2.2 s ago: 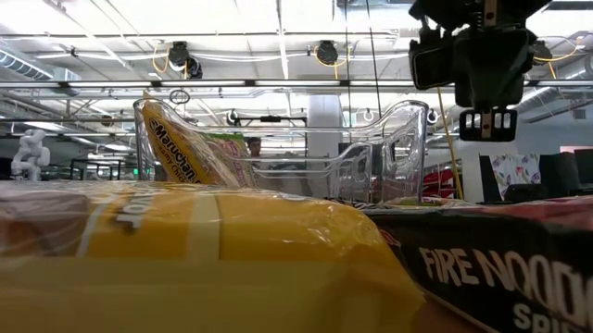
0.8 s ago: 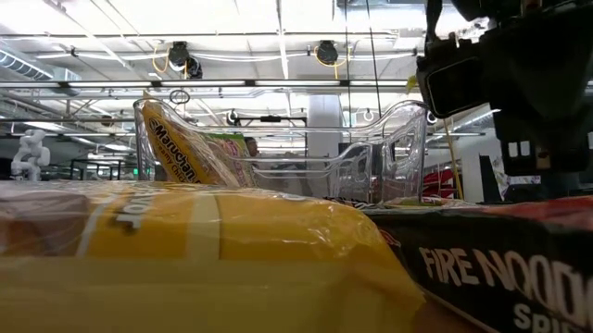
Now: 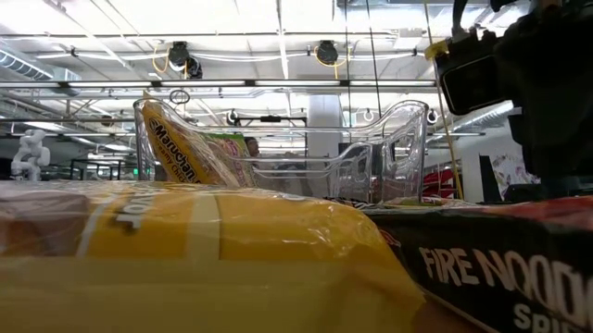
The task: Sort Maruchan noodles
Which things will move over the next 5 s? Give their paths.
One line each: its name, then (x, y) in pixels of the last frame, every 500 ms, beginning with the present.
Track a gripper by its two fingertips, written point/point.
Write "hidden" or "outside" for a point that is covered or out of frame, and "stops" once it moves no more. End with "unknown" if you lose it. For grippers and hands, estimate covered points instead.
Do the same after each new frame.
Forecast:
clear plastic bin: (281, 166) (281, 166) (277, 166) (275, 166) (275, 166) (275, 166) (275, 166) (275, 166) (275, 166) (272, 166) (269, 166)
robot's right gripper: (542, 138)/(548, 161) (567, 159)/(574, 184) (523, 148)/(529, 178) outside (532, 200)/(536, 213) (539, 199)/(545, 212) (549, 196)/(555, 210) (550, 194)/(556, 210) (564, 216)/(570, 230) (529, 209)/(535, 224) (516, 217)/(522, 233)

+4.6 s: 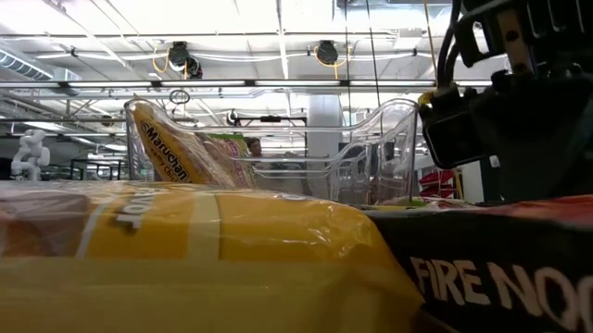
robot's right gripper: (521, 208)/(526, 223) (518, 219)/(524, 235) (546, 245)/(550, 259) (533, 232)/(536, 244) (554, 220)/(557, 234) (554, 193)/(556, 210) (559, 200)/(561, 216) (547, 202)/(549, 219) (558, 224)/(559, 239) (572, 250)/(573, 263) (578, 258)/(579, 270)

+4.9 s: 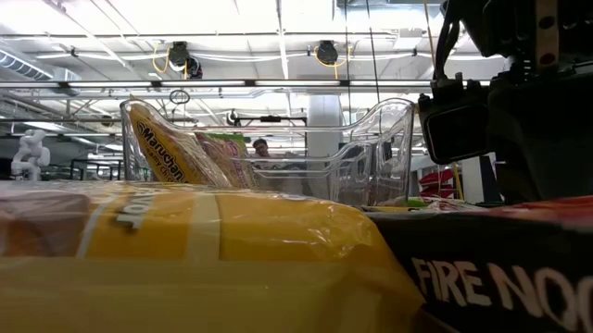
robot's right gripper: (572, 250)/(573, 263) (586, 266)/(587, 278) outside (555, 245)/(556, 258) (558, 253)/(560, 266) (572, 279)/(574, 291) (519, 205)/(518, 219) (457, 16)/(452, 34) outside outside outside

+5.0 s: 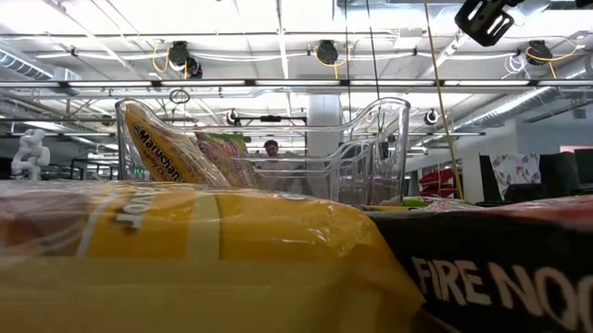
robot's left gripper: outside outside (306, 24)/(302, 13) outside outside outside outside outside outside (8, 143)/outside outside

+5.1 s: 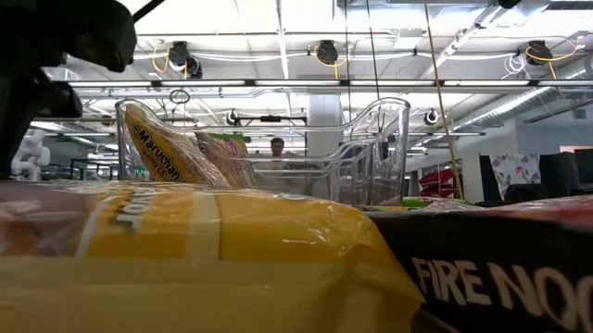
clear plastic bin: (263, 166) (263, 166) (263, 166) (263, 166) (263, 166) (260, 166) (255, 161) (257, 143) (276, 123) (272, 132) (257, 154)
robot's left gripper: outside outside outside outside outside (1, 226)/outside outside outside outside outside outside

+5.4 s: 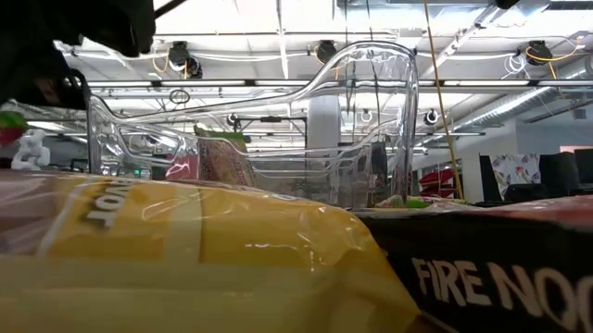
pink and green Maruchan packet: (6, 134) (4, 42) (8, 86) (14, 117) (42, 104) (46, 60) (143, 63) (239, 66) (278, 69) (271, 78) (262, 111)
robot's left gripper: outside outside outside outside (46, 18)/(46, 18) outside (149, 3)/(149, 3) (237, 15)/(237, 15) (273, 22)/(273, 22) (272, 32)/(272, 32) (261, 64)/(261, 64)

